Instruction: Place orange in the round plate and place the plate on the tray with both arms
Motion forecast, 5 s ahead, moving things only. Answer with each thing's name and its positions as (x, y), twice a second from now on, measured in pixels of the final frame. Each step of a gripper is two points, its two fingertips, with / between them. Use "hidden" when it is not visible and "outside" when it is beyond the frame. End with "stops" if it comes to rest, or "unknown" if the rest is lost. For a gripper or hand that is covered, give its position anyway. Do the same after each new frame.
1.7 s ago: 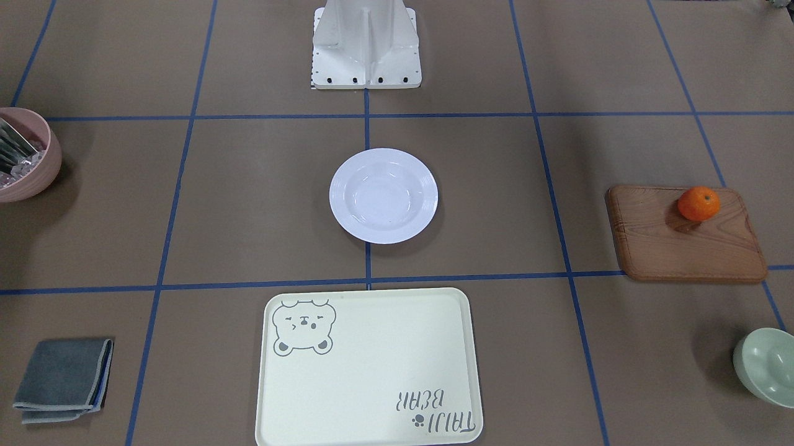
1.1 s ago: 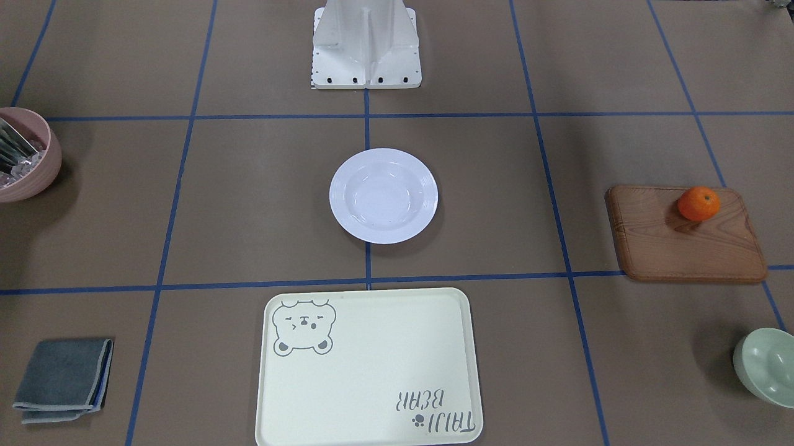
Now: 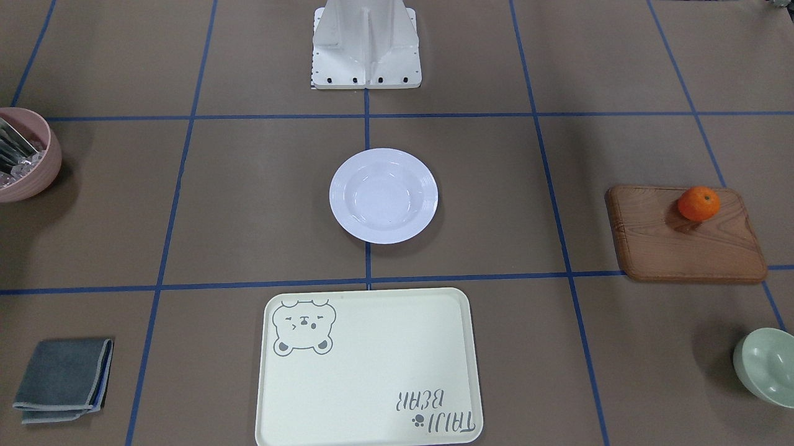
orange fruit: (698, 204) (698, 204) (698, 204) (698, 204) (698, 204) (696, 205) (686, 206) (675, 208) (545, 195) (441, 191) (397, 195)
robot's left gripper: outside outside outside/(784, 193) (767, 209)/(722, 207) (745, 212)/(703, 209) (729, 207)/(688, 203) (712, 205)/(678, 202) (689, 207)/(657, 204) (571, 202)/(536, 207) (439, 182)/(405, 191) (411, 191)/(379, 199)
robot's right gripper: outside outside outside outside outside outside outside outside outside (65, 237)/(20, 239) (144, 236)/(104, 237)

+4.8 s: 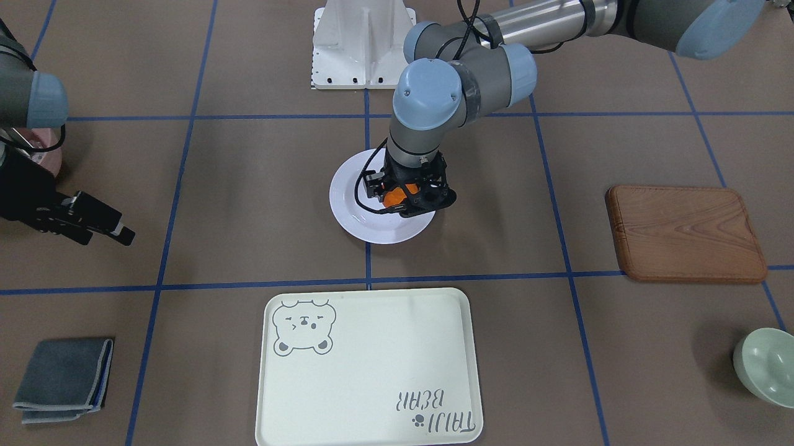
robot's left gripper: (416, 189)/(383, 197) (406, 189)/(375, 196) (404, 195)/(373, 201) (417, 188)/(375, 195) (504, 195)/(454, 201) (600, 228)/(547, 230) (640, 244)/(591, 246) (651, 251)/(601, 253) (653, 253)/(603, 255) stops
robot's right gripper: (124, 238)/(83, 238) (160, 234)/(121, 236) (175, 234)/(135, 237) (189, 231)/(148, 235) (250, 220)/(211, 225) (305, 199)/(274, 206) (322, 189)/(295, 197) (336, 180)/(309, 189) (343, 180)/(317, 189) (354, 178)/(329, 187) (359, 178)/(335, 187)

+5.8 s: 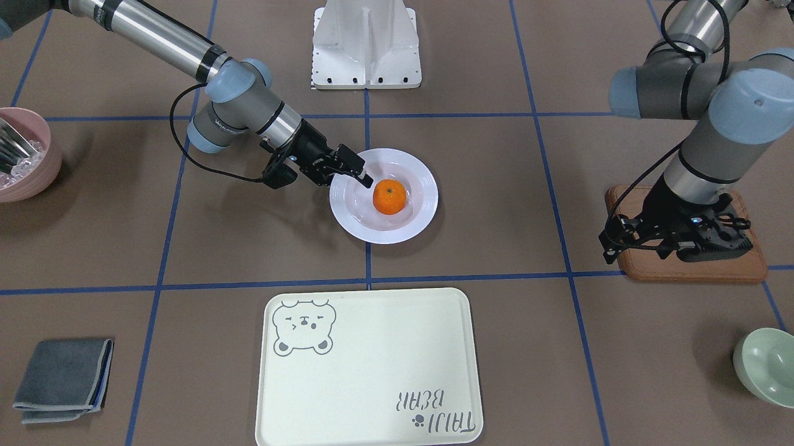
orange fruit: (390, 197) (406, 204) (414, 226) (399, 286) (383, 347) (376, 363) (372, 364) stops
round white plate: (383, 196) (398, 199) (404, 218) (389, 278) (373, 337) (367, 353) stops
robot's left gripper: (657, 255)/(608, 259) (657, 254)/(608, 258) (658, 253)/(609, 257) (657, 253)/(608, 257) (656, 255)/(607, 259) (656, 257)/(608, 262) (658, 257)/(609, 261) (660, 255)/(611, 259) (716, 245)/(664, 241) outside/(773, 206) outside
robot's right gripper: (370, 184)/(345, 191) (372, 187)/(365, 189) (379, 192)/(376, 193) (363, 243)/(361, 244) (348, 315)/(345, 313) (340, 327)/(336, 325) (328, 313)/(294, 299) (203, 280)/(157, 268) outside outside outside

